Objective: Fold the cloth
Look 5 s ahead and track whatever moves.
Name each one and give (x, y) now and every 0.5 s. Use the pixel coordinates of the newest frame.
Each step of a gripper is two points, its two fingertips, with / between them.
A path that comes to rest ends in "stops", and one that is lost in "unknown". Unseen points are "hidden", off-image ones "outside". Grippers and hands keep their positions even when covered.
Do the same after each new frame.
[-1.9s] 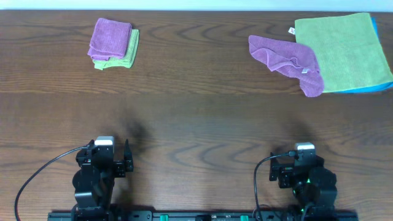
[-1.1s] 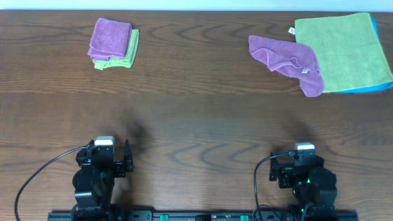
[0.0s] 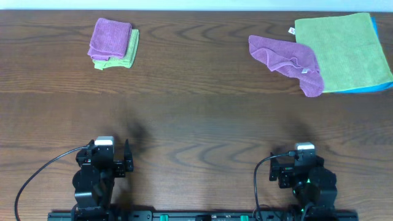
purple cloth with white tag: (289, 61) (289, 61) (289, 61) (289, 61) (289, 61) (289, 61) (288, 61) (286, 62) (282, 63) (278, 64) (276, 64)
robot's right gripper: (272, 155)/(303, 152) (273, 154)/(305, 152) (289, 128)/(323, 132) (294, 69)/(328, 73) (284, 43)/(313, 47) (271, 57)/(297, 57) (268, 66)/(288, 65) (270, 69)/(283, 68) (264, 71)/(284, 69) (255, 74)/(273, 69) (267, 70)/(267, 70)

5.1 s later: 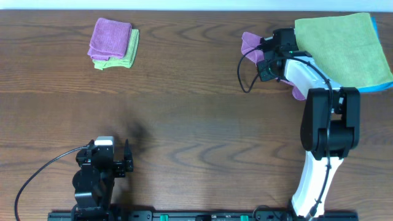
purple cloth with white tag: (276, 64) (274, 71) (254, 95) (228, 108) (201, 121) (196, 123) (196, 123) (198, 120) (201, 116) (204, 111) (214, 101)
robot's right gripper: (267, 70)/(267, 70) (266, 67)/(266, 67) (243, 85)/(243, 85) (193, 108)/(193, 107) (198, 98)/(216, 78) (208, 124)/(219, 106) (205, 132)/(213, 118) (203, 127)/(211, 113) (210, 117)/(210, 117) (224, 75)/(224, 75) (230, 80)/(251, 64)

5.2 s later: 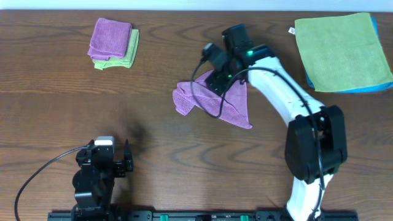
purple cloth with white tag: (217, 98) (217, 98) (217, 98) (217, 98) (217, 98) (218, 98) (218, 101) (216, 107) (218, 115) (219, 119) (219, 119)
robot's left gripper: (94, 141)/(126, 141) (94, 141)/(126, 141) (94, 141)/(126, 141) (94, 141)/(126, 141) (94, 141)/(126, 141) (94, 141)/(126, 141) (94, 141)/(126, 141) (94, 141)/(126, 141) (94, 141)/(126, 141) (95, 137)/(127, 138) (109, 133)/(139, 138)
robot's right gripper: (207, 87)/(222, 70) (189, 90)/(198, 75) (182, 93)/(190, 79) (182, 96)/(190, 84) (183, 94)/(186, 89) (186, 92)/(186, 92) (199, 106)/(199, 106) (210, 129)/(210, 129) (222, 164)/(224, 160) (199, 156)/(211, 132) (183, 131)/(200, 110)

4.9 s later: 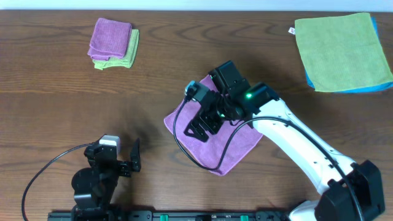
purple cloth with white tag: (219, 119) (219, 119) (219, 119) (219, 119) (219, 119) (219, 119) (219, 119) (219, 119) (217, 115) (213, 109) (213, 109)
robot's left gripper: (107, 135)/(138, 140) (110, 125)/(139, 127) (138, 108)/(159, 102) (158, 124)/(177, 113) (164, 122)/(183, 115) (160, 117)/(180, 112) (161, 119)/(179, 114) (171, 120)/(179, 118) (174, 101)/(175, 101) (162, 65)/(165, 65) (139, 78)/(162, 69)
robot's right gripper: (185, 135)/(201, 112) (199, 106)/(221, 92) (232, 95)/(257, 86) (232, 95)/(257, 86) (232, 96)/(258, 87) (232, 96)/(258, 87) (232, 96)/(257, 86) (232, 95)/(257, 85) (233, 100)/(258, 91) (232, 114)/(256, 105) (243, 108)/(268, 103)

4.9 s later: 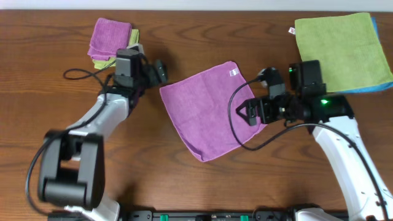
robot's left gripper: (142, 74)/(164, 66) (149, 108)/(171, 96) (175, 140)/(192, 126) (181, 157)/(195, 139) (188, 159)/(203, 140) (198, 152)/(199, 151) (195, 152)/(195, 151) (191, 153)/(191, 152) stops
robot's right gripper: (238, 110)/(263, 104) (264, 104)/(289, 103) (265, 105)/(289, 104) (264, 105)/(287, 104) (264, 105)/(287, 104) (264, 106)/(287, 106) (259, 122)/(280, 123) (257, 125)/(274, 132) (255, 122)/(268, 131) (252, 122)/(262, 128) (256, 125)/(256, 125)

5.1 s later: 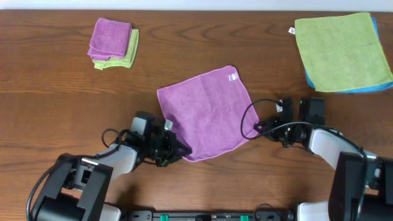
purple cloth with white tag: (208, 113) (212, 118) (213, 114) (213, 108) (211, 104) (210, 101) stops
robot's left gripper: (191, 152)/(191, 152) (182, 146)/(182, 146) (183, 137)/(183, 137) (176, 114)/(177, 113) (169, 100)/(170, 100) (172, 83)/(172, 83) (167, 88)/(168, 87) (157, 89)/(169, 81) (169, 75)/(169, 75) (179, 97)/(180, 96) (177, 99)/(177, 99)
robot's right gripper: (255, 127)/(255, 127) (257, 138)/(257, 138) (262, 130)/(262, 130) (261, 110)/(261, 110) (251, 104)/(251, 104) (252, 89)/(252, 89) (250, 91)/(250, 91) (239, 88)/(258, 88) (241, 83)/(262, 86) (241, 92)/(262, 97) (239, 99)/(259, 106)

